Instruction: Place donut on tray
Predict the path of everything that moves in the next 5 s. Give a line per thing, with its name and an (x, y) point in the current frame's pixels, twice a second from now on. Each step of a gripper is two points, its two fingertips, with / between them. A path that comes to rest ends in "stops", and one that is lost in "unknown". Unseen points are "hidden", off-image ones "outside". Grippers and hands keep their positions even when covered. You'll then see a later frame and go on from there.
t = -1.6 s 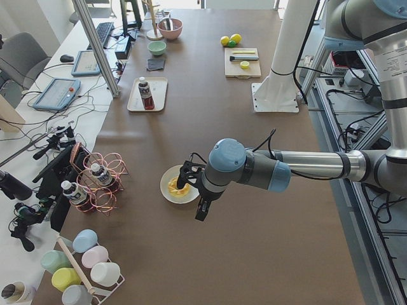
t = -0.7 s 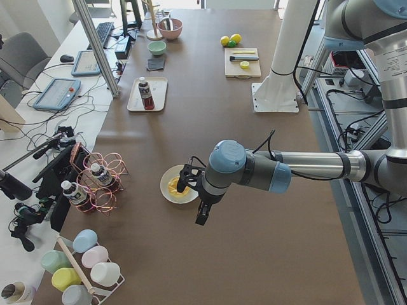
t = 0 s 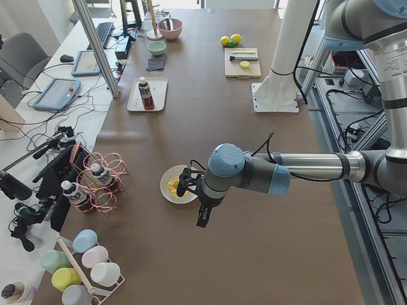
white round plate: (180, 184) (180, 184) (180, 184) (180, 184) (180, 184) (180, 184) (180, 184) (180, 184) (180, 184) (182, 185) (181, 173)
robot's left gripper: (200, 222)/(206, 201) (199, 223)/(205, 201) (200, 225)/(206, 201) (199, 222)/(205, 199) (191, 208)/(195, 188) (183, 208)/(187, 189) (177, 214)/(182, 196) (177, 213)/(182, 197) (178, 212)/(182, 199) (180, 207)/(181, 205) (178, 193)/(178, 192)
robot's right gripper: (197, 5)/(197, 0) (198, 5)/(197, 1) (198, 6)/(198, 1) (199, 8)/(198, 4) (198, 13)/(197, 9) (199, 16)/(197, 11) (200, 19)/(197, 15) (201, 21)/(198, 17) stops

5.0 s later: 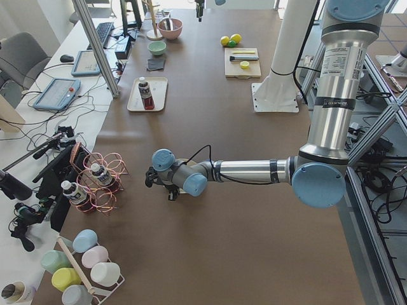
white round plate: (181, 176) (183, 141) (185, 106) (189, 92) (192, 86) (196, 83) (201, 81) (202, 79) (202, 78) (201, 77) (194, 75)
yellow glazed donut: hidden hidden hidden (187, 91) (189, 90) (193, 88) (198, 86) (199, 84) (199, 83) (198, 82) (191, 79)
robot's left gripper: (177, 195)/(178, 194) (178, 161)/(178, 161) (187, 120)/(187, 119) (193, 103)/(193, 102) (197, 99)/(197, 99) (200, 98)/(199, 97) (205, 95)/(205, 95) (207, 94)/(207, 93) (207, 92)/(207, 91) (206, 96)/(204, 88) (202, 99)/(197, 85)
robot's right gripper: (199, 22)/(197, 19) (192, 31)/(192, 28) (190, 47)/(192, 43) (196, 59)/(197, 56) (204, 68)/(203, 65) (205, 71)/(205, 68) (201, 71)/(201, 68) (200, 72)/(200, 71) (200, 71)/(200, 70) (199, 68)/(199, 68) (196, 65)/(196, 65)

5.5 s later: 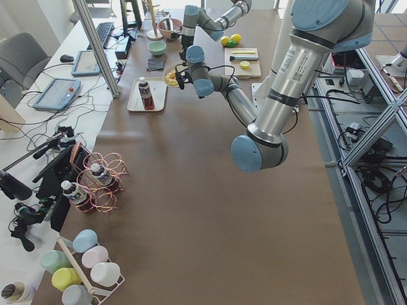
white round plate: (176, 74) (163, 79) (150, 84) (145, 87) stops
yellow glazed donut: (174, 78) (160, 81) (147, 85) (142, 87) stops
robot's left gripper: (200, 98)/(195, 85) (202, 100)/(197, 86) (202, 102)/(197, 88) (203, 102)/(197, 89) (201, 102)/(196, 89) (193, 105)/(190, 91) (176, 123)/(180, 109) (175, 162)/(183, 146) (175, 194)/(185, 175) (178, 207)/(188, 186) (178, 213)/(188, 192)
robot's right gripper: (184, 66)/(185, 66) (164, 75)/(165, 75) (157, 81)/(158, 81) (156, 82)/(158, 82) (153, 76)/(163, 75) (160, 59)/(167, 54) (178, 37)/(180, 32) (191, 18)/(190, 12) (194, 8)/(192, 2) (197, 3)/outside (197, 2)/outside

